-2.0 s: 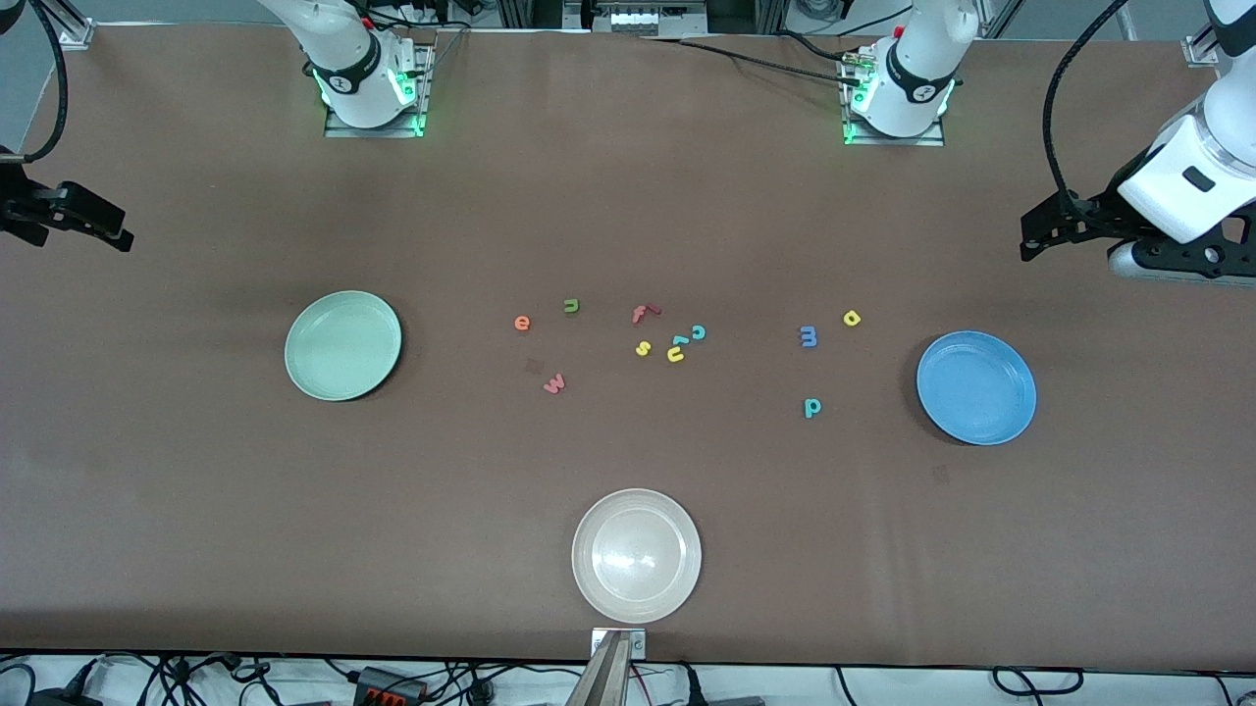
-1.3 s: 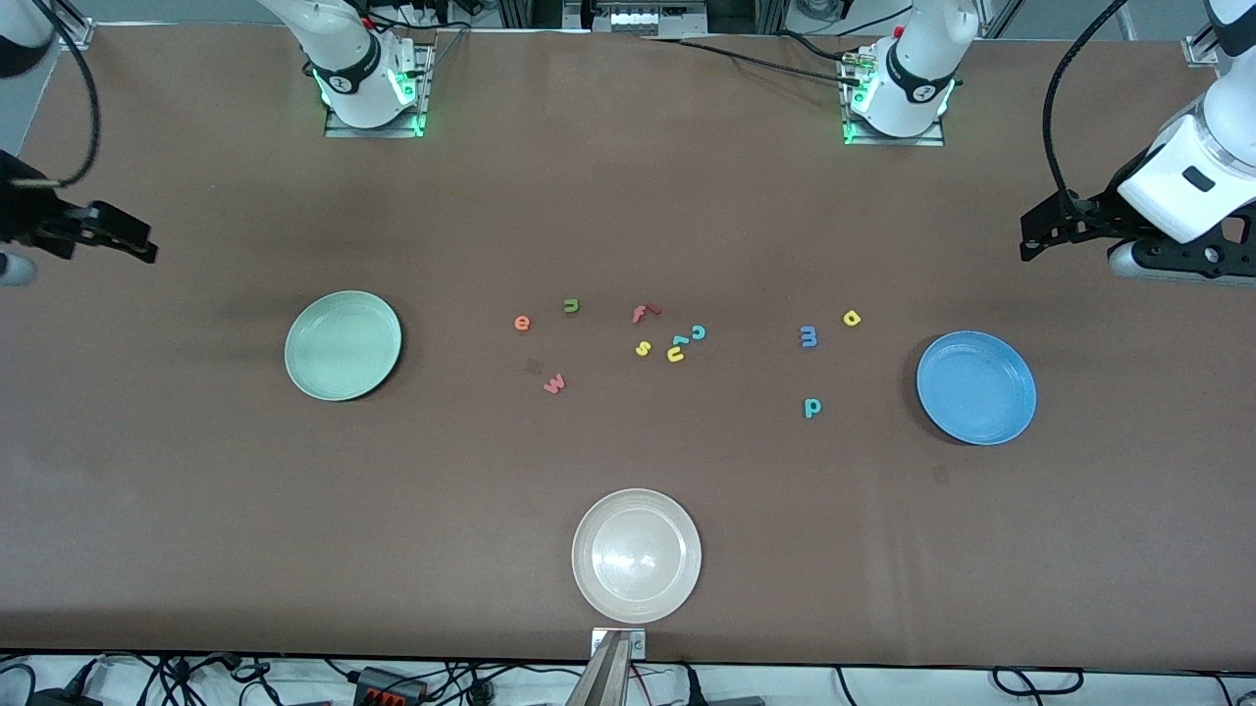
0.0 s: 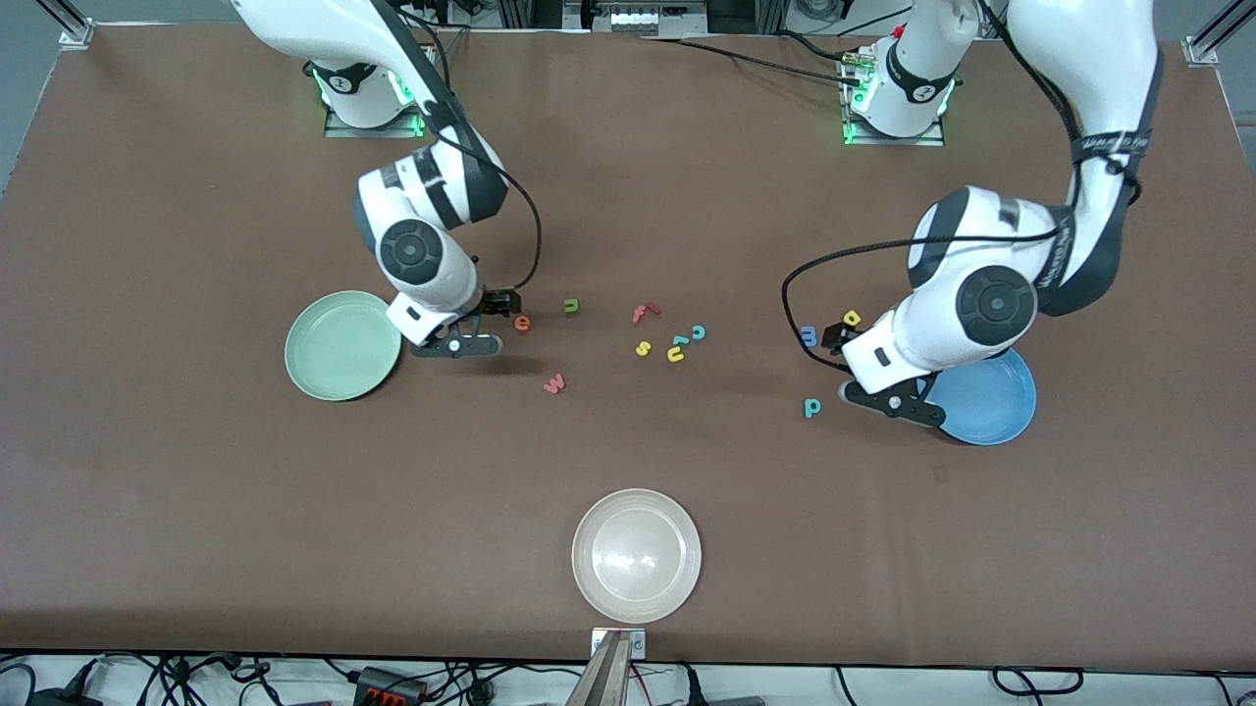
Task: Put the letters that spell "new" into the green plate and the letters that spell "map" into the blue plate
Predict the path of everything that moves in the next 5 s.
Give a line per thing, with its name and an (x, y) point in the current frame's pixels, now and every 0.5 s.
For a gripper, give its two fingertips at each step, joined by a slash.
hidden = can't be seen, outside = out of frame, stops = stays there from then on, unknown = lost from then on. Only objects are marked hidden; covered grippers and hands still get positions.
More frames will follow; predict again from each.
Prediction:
orange letter e: (522, 324) (522, 324) (522, 324) hidden hidden hidden hidden hidden hidden (371, 345) (371, 345)
blue letter m: (809, 335) (809, 335) hidden hidden hidden hidden hidden hidden hidden (936, 377) (936, 377)
robot's left gripper: (835, 348)/(893, 365) (809, 346)/(861, 357) (783, 328)/(831, 334) (784, 328)/(812, 331) (795, 335)/(810, 337) (833, 345)/(850, 345) (940, 362)/(958, 364) (925, 362)/(958, 367) (872, 334)/(924, 335) (847, 322)/(894, 308) (834, 318)/(862, 307)
robot's right gripper: (449, 314)/(501, 313) (485, 316)/(526, 318) (500, 318)/(534, 321) (505, 321)/(535, 324) (516, 325)/(529, 327) (454, 347)/(468, 350) (352, 341)/(368, 343) (340, 341)/(369, 345) (419, 334)/(473, 331) (509, 312)/(558, 309) (541, 312)/(583, 311)

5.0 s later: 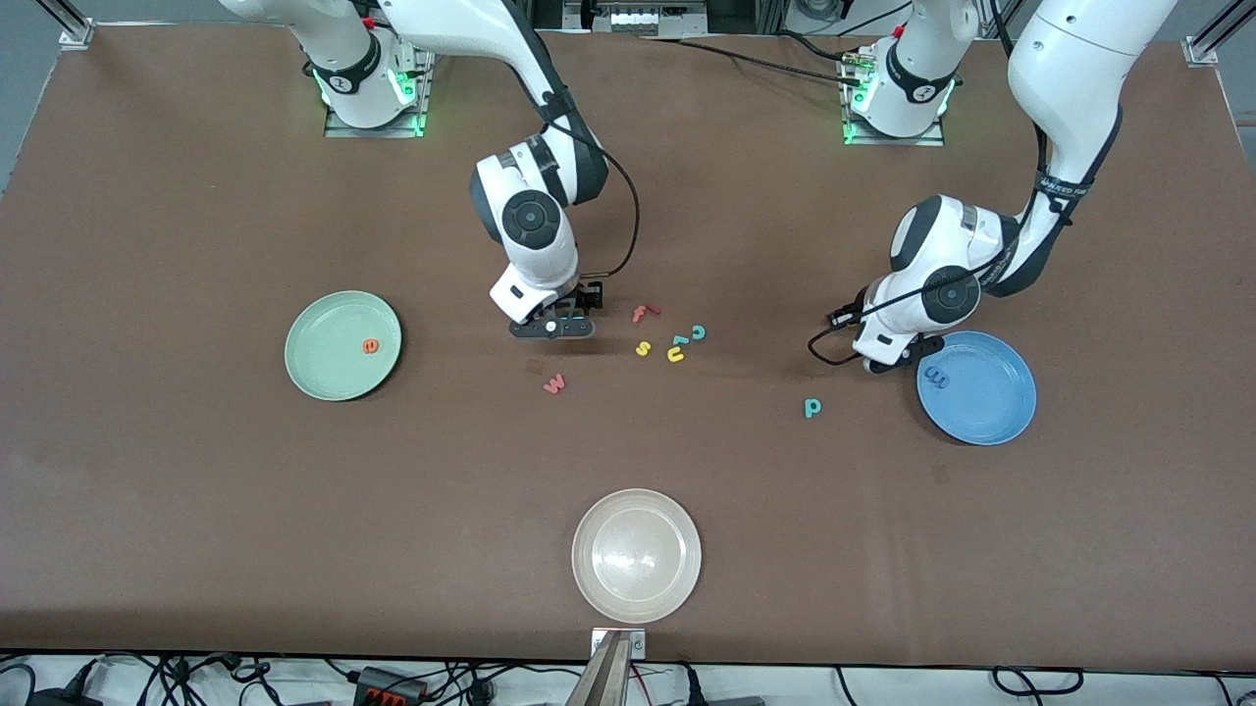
robot's left gripper: (834, 318)/(863, 307) (838, 319)/(851, 314) (859, 328)/(872, 323) (957, 358)/(973, 356) (947, 358)/(981, 358) (893, 381)/(950, 394) (789, 394)/(842, 408) (794, 400)/(841, 410) (810, 405)/(826, 408) (832, 402)/(847, 405) (955, 400)/(971, 404)
robot's right gripper: (540, 312)/(582, 311) (556, 312)/(586, 311) (567, 310)/(583, 309) (539, 330)/(554, 331) (379, 350)/(394, 350) (308, 348)/(324, 347) (320, 365)/(369, 362) (429, 385)/(479, 373) (469, 372)/(511, 385) (527, 375)/(557, 401) (539, 379)/(564, 403)

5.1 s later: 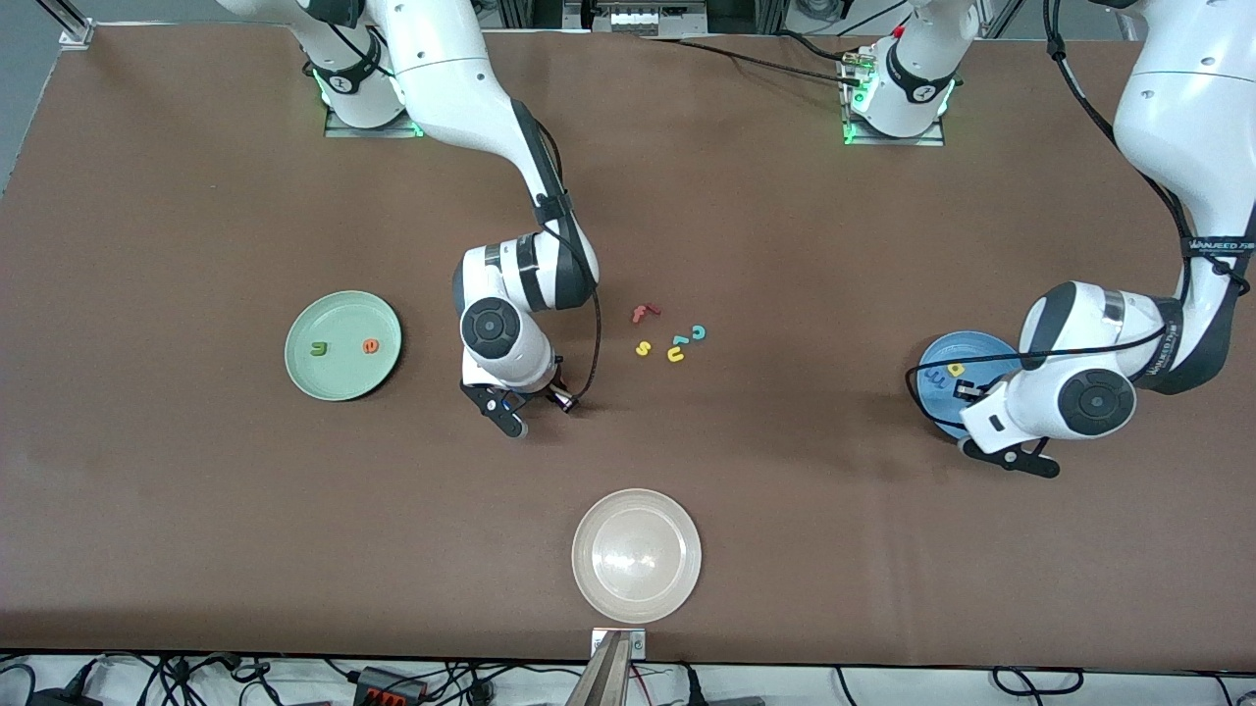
robot's left gripper: (972, 397)/(989, 401) (960, 386)/(993, 395) (974, 394)/(1038, 410) (1023, 329)/(1098, 340) (1052, 289)/(1133, 294) (1043, 285)/(1119, 287) (1042, 276)/(1120, 279) (1052, 274)/(1131, 277) stops
robot's right gripper: (540, 379)/(565, 402) (552, 381)/(568, 395) (518, 383)/(531, 390) (392, 366)/(408, 370) (326, 334)/(341, 335) (328, 343)/(344, 343) (328, 346)/(347, 347) (311, 352)/(362, 352) (304, 376)/(358, 375) (306, 372)/(362, 373) (240, 349)/(305, 352)

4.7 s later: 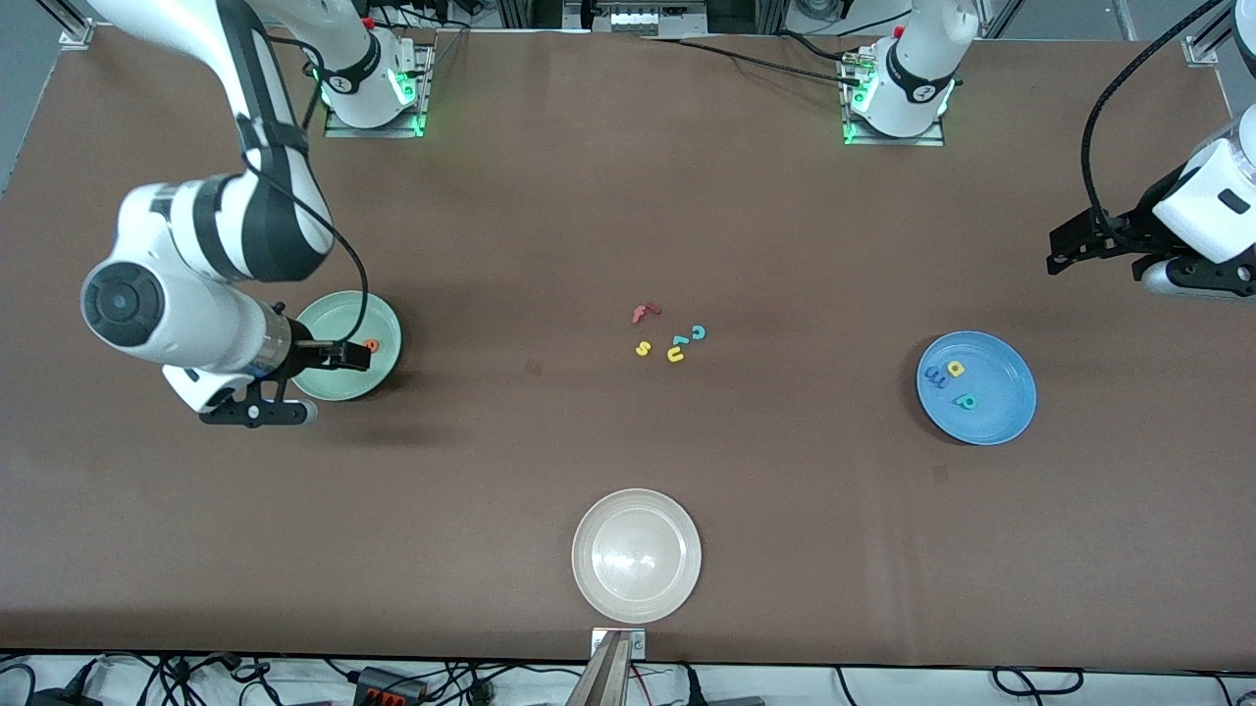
robot's right gripper: (299, 364)/(360, 364) (164, 338)/(232, 346) (17, 290)/(93, 303) (14, 281)/(91, 293) (30, 269)/(106, 279) (52, 235)/(126, 244) stops

